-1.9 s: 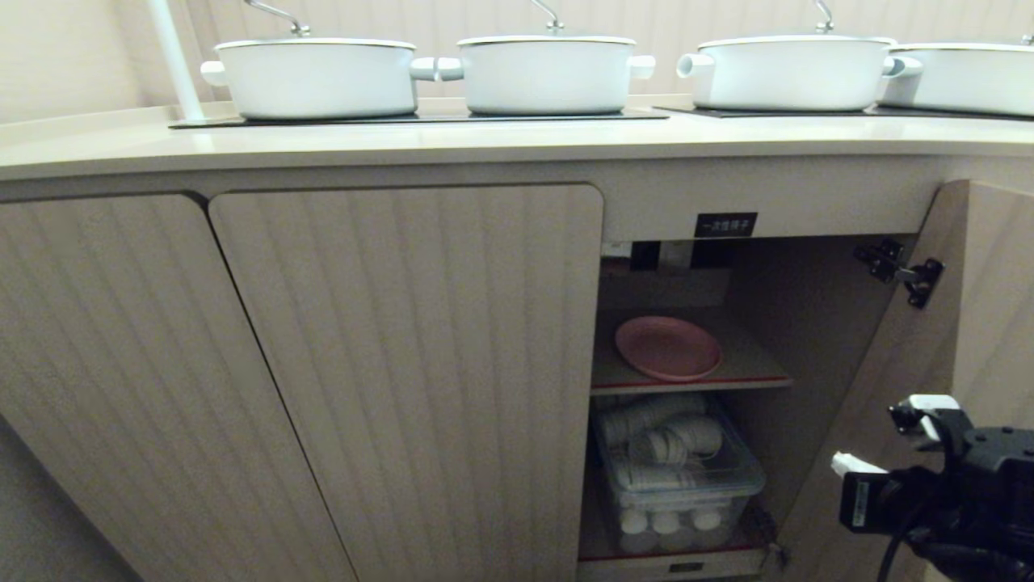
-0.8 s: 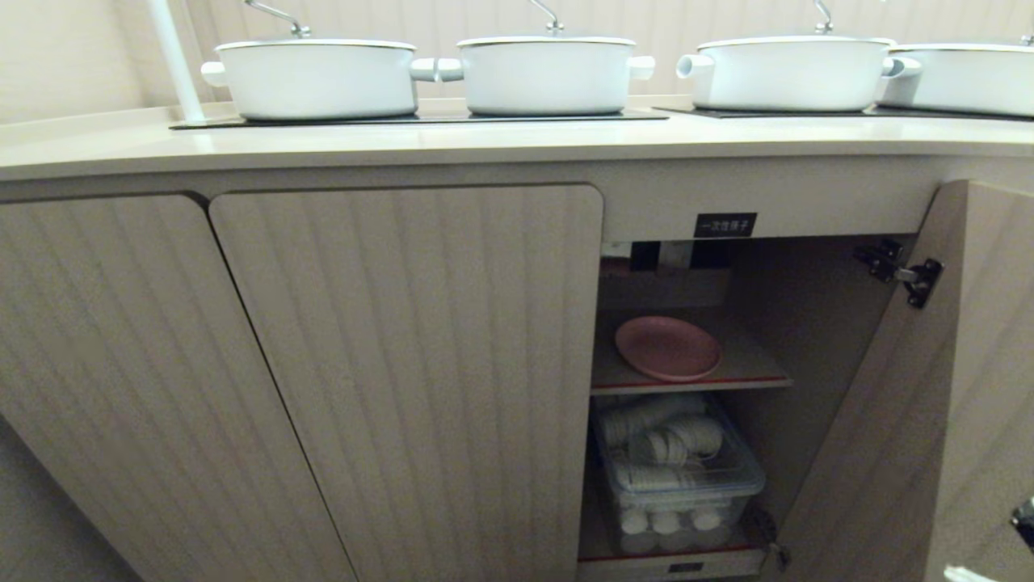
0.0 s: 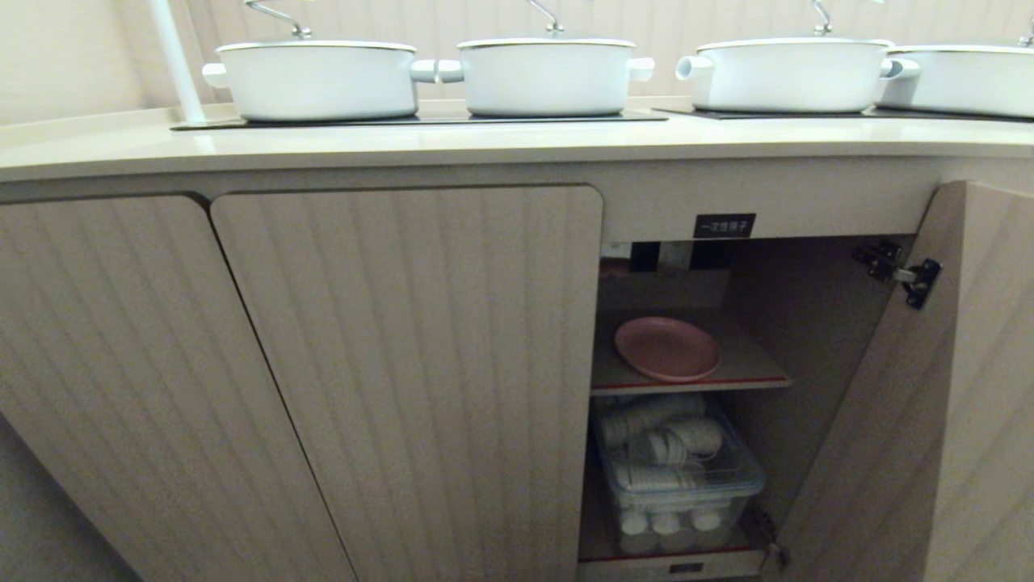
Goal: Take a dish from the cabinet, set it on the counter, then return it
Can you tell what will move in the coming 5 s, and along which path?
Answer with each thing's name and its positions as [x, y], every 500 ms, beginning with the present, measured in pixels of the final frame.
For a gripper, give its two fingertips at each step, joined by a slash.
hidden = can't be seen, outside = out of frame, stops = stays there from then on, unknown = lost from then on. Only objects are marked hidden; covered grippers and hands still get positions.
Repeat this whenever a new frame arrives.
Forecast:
ribbed wooden cabinet door: [944, 430] [944, 430] [944, 430] [944, 430] [944, 430] [944, 430] [944, 430] [943, 429] [933, 417] [922, 404] [907, 396]

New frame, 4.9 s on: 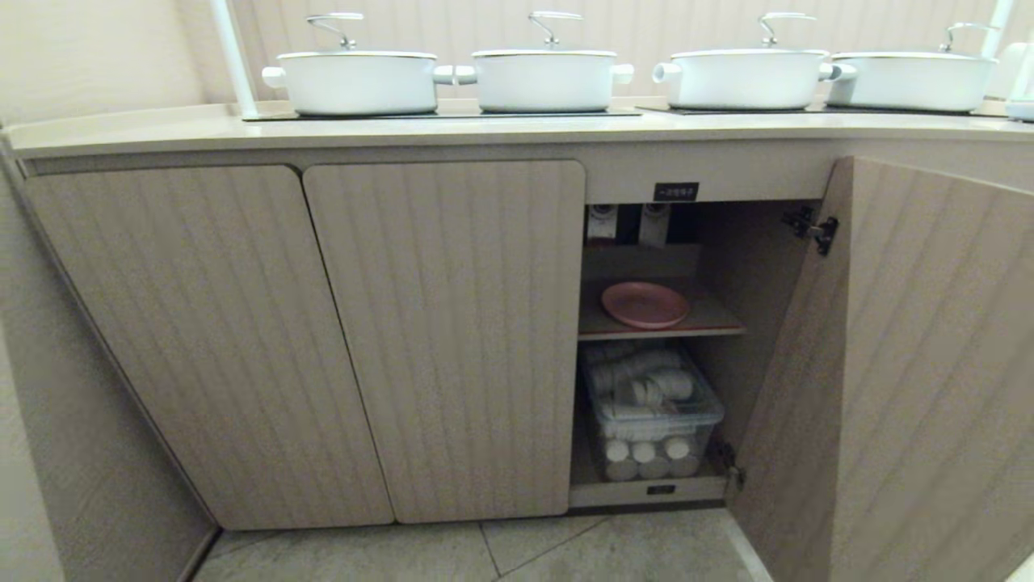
ribbed wooden cabinet door: [908, 396] [900, 392] [900, 391] [894, 389] [888, 387] [851, 377] [823, 371] stops

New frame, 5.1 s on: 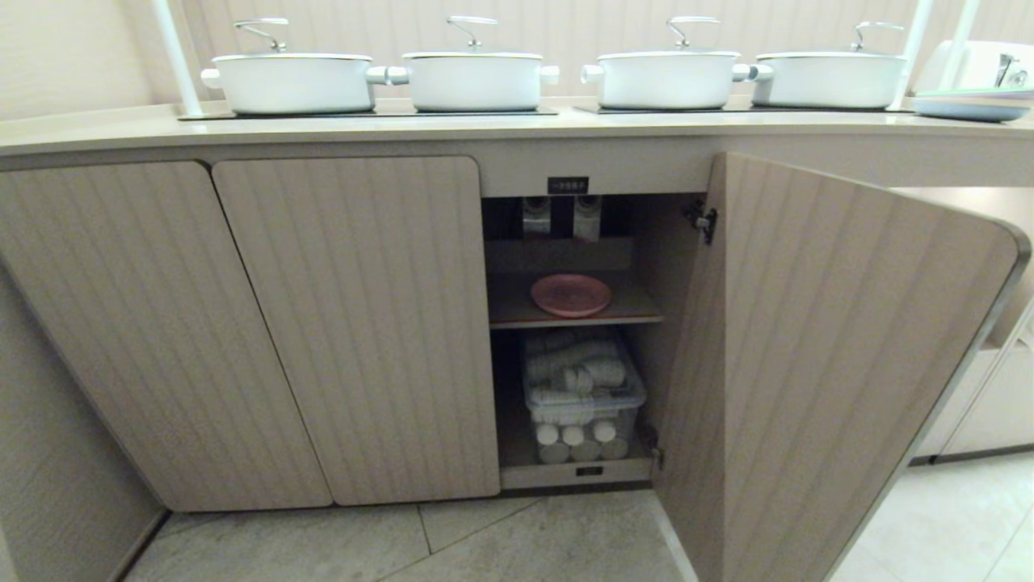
ribbed wooden cabinet door: [819, 370] [819, 370] [819, 370] [819, 370] [819, 370] [819, 370] [819, 370] [819, 370] [817, 370] [812, 370] [798, 371]
robot's right gripper: outside outside outside outside outside outside [1022, 303]/[1027, 303] [1012, 299]/[1017, 299] [987, 293]/[991, 294] [944, 290]/[948, 291] [906, 294]/[910, 294]

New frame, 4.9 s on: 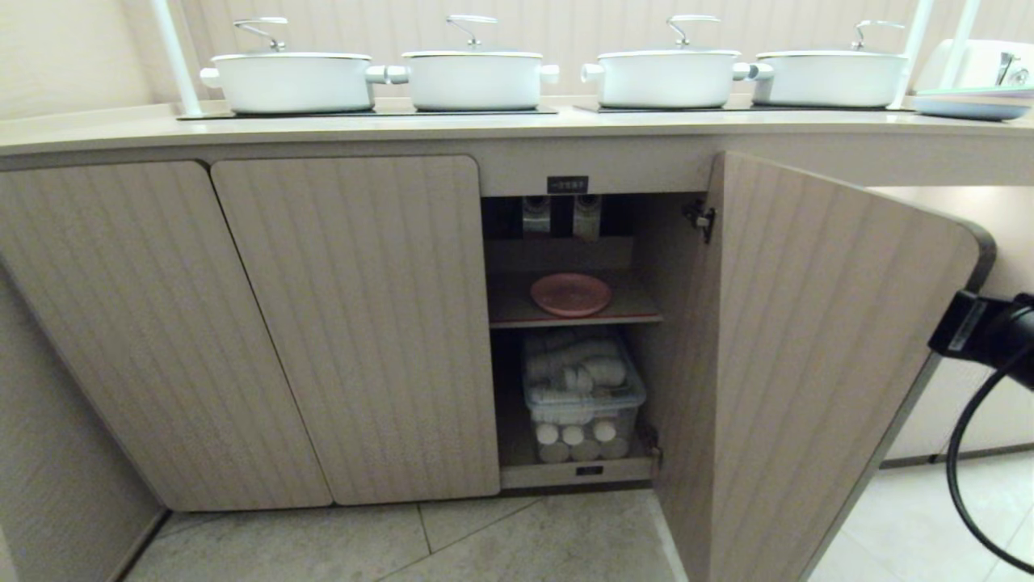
ribbed wooden cabinet door: [805, 370] [781, 371] [768, 372] [761, 372] [755, 372] [747, 372] [728, 372] [709, 372] [693, 372] [677, 369] [657, 366]
robot's right gripper: [919, 295]/[923, 295] [878, 293]/[881, 293] [850, 309]/[852, 310] [836, 332]/[838, 333] [825, 338]/[826, 340] [806, 321]/[808, 322] [771, 310]/[774, 311] [744, 292]/[746, 293] [726, 285]/[728, 287] [708, 265]/[710, 266] [686, 271]/[689, 272]

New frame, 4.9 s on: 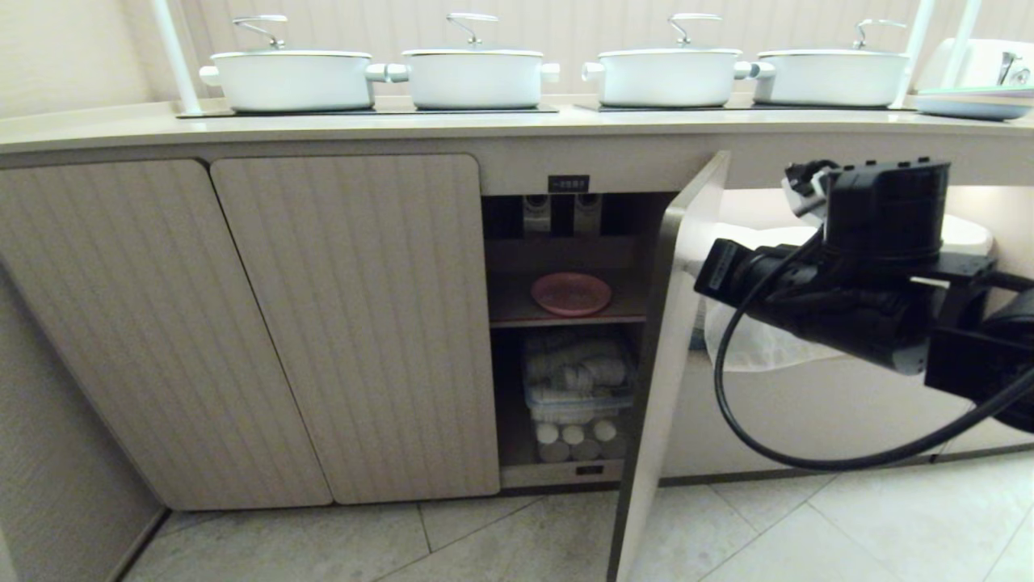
ribbed wooden cabinet door: [661, 367] [648, 364] [634, 361] [622, 358] [612, 354] [603, 349] [599, 342] [596, 335] [596, 330] [597, 325] [598, 320]
robot's right gripper: [692, 269]/[694, 270] [672, 270]/[674, 271] [648, 263]/[651, 264] [631, 257]/[633, 258] [624, 245]/[627, 245] [622, 226]/[624, 226] [618, 225]/[621, 225] [637, 246]/[640, 247] [672, 258]/[675, 258] [729, 285]/[733, 285] [797, 338]/[800, 338]

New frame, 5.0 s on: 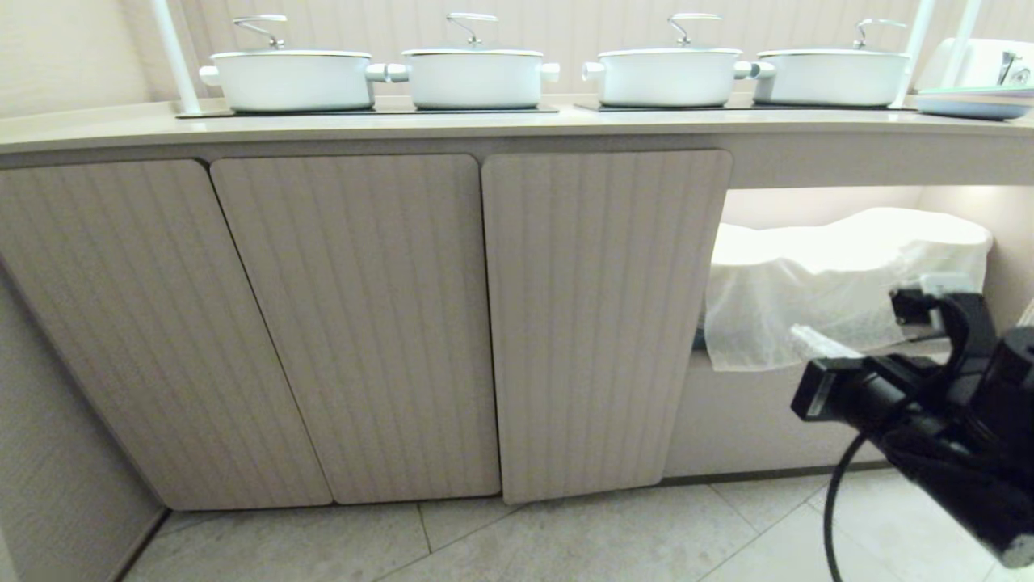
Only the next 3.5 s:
robot's right gripper: [797, 338]/[800, 338] [871, 443]/[875, 442] [940, 500]/[944, 500] [990, 576]/[993, 575] outside outside outside outside

